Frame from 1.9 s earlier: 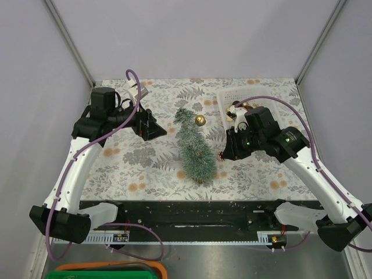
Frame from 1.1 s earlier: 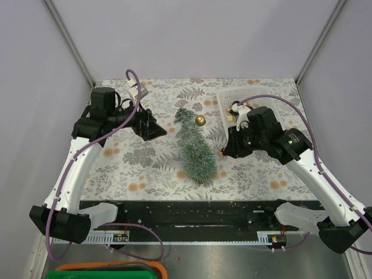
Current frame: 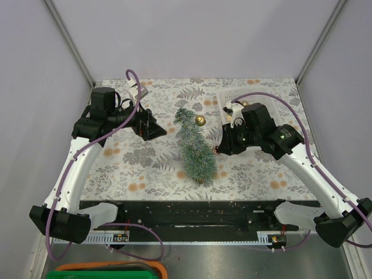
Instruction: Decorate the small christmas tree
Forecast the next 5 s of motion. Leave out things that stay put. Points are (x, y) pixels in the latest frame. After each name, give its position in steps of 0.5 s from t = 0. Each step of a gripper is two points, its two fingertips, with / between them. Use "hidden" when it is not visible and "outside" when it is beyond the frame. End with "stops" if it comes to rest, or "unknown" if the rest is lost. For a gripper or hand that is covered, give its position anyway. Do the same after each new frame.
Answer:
small frosted pine cone: (217, 150) (216, 151) (215, 154) (217, 160) (230, 158) stops
gold garland with brown bows: hidden hidden hidden hidden hidden (244, 136) (244, 136) (244, 136) (244, 135) (245, 132) (246, 125)
robot's right gripper: (219, 150)/(222, 149) (215, 148)/(218, 146) (216, 152)/(220, 151) (215, 154)/(224, 150) (221, 150)/(232, 147) (246, 118)/(258, 122) (239, 131)/(249, 133) (239, 131)/(243, 132) (241, 133)/(241, 133) (243, 116)/(243, 116) (241, 101)/(241, 101)

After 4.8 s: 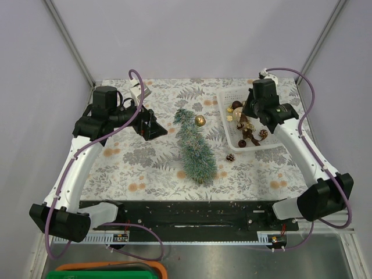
gold garland with brown bows: (247, 128) (243, 120) (237, 118) (230, 126) (225, 138) (224, 138) (223, 138) (221, 137) (213, 136) (210, 137) (209, 141)
brown pine cone: (263, 134) (253, 137) (248, 139) stops
robot's left gripper: (157, 119)/(167, 131) (156, 119)/(167, 131) (149, 107)/(161, 123) (162, 114)/(169, 134) (180, 122)/(182, 145) (209, 143)/(204, 169) (213, 141)/(214, 148) (210, 131)/(210, 131) (191, 146)/(191, 146) stops
robot's right gripper: (245, 108)/(245, 108) (253, 82)/(253, 82) (251, 79)/(251, 79) (236, 94)/(236, 94) (236, 106)/(236, 106) (233, 103)/(233, 103) (233, 104)/(233, 104) (237, 108)/(237, 108) (240, 107)/(240, 107) (239, 104)/(239, 104) (237, 108)/(237, 108)

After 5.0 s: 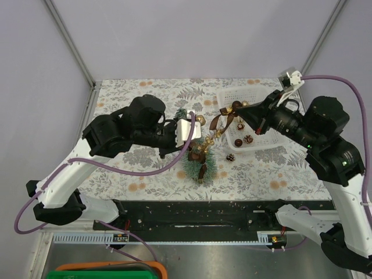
gold garland with brown bows: (209, 141) (202, 143) (200, 144) (199, 145) (197, 148) (198, 149) (199, 151) stops
robot's left gripper: (189, 148)/(189, 148) (179, 146)/(179, 146) (175, 149)/(176, 150) (177, 141)/(177, 142) (178, 140)/(180, 145) (175, 134)/(181, 152) (162, 130)/(170, 154) (155, 129)/(164, 153) (126, 104)/(143, 122) (134, 116)/(148, 123) (147, 114)/(160, 122)
robot's right gripper: (236, 108)/(236, 108) (225, 112)/(225, 112) (224, 117)/(224, 117) (220, 130)/(220, 130) (210, 142)/(210, 142) (211, 143)/(216, 142) (217, 139)/(229, 137) (228, 135)/(244, 134) (255, 110)/(272, 116) (249, 121)/(262, 127) (241, 120)/(252, 127)

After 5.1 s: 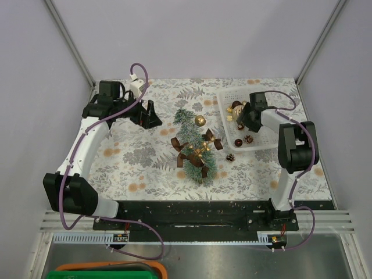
small shiny copper bauble: (241, 127) (241, 128) (242, 127) (243, 122) (236, 154) (235, 163) (232, 156) (227, 153) (224, 155) stops
robot's left gripper: (149, 114)/(162, 122) (150, 116)/(162, 124) (150, 119)/(162, 127) (153, 120)/(164, 128) (157, 121)/(167, 129) (163, 121)/(171, 129) (170, 125)/(176, 132) (172, 126)/(178, 133) stops
robot's right gripper: (239, 123)/(250, 129) (240, 124)/(247, 128) (240, 125)/(245, 128) (242, 114)/(247, 117) (232, 145)/(236, 147) (230, 162)/(234, 164) (228, 152)/(232, 154) (223, 148)/(226, 151) (219, 149)/(223, 152) (220, 154)/(223, 156) (220, 153)/(223, 156)

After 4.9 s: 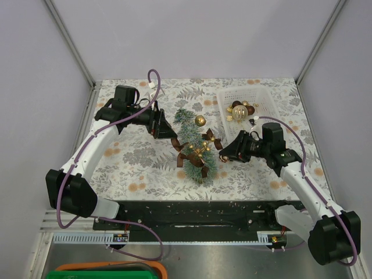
small shiny copper bauble: (224, 158) (223, 155) (224, 156) (225, 155) (225, 151) (223, 149) (220, 151) (219, 155) (223, 163) (255, 178) (277, 176)
robot's right gripper: (220, 153)/(223, 156) (219, 149)/(222, 152) (220, 151)/(223, 153) (222, 150)/(226, 152) (221, 146)/(225, 148) (219, 143)/(222, 146) (216, 146)/(220, 148) (215, 151)/(218, 153) (215, 153)/(220, 157) (216, 153)/(222, 156) (226, 139)/(233, 144)

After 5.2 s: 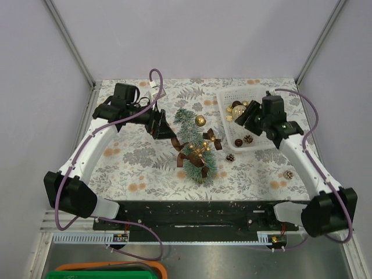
brown pine cone: (248, 139) (248, 139) (248, 139) (248, 139) (248, 140) (247, 140) hidden hidden hidden (249, 122) (253, 126)
robot's left gripper: (169, 126)/(176, 136) (166, 124)/(173, 133) (165, 123)/(172, 133) (164, 123)/(171, 132) (163, 123)/(171, 133) stops
robot's right gripper: (237, 121)/(246, 126) (247, 131)/(257, 135) (249, 132)/(251, 132) (255, 119)/(255, 119) (243, 138)/(255, 145) (243, 140)/(251, 144) (243, 120)/(251, 125) (237, 130)/(243, 134) (246, 126)/(254, 131) (253, 113)/(264, 120) (248, 114)/(257, 121)

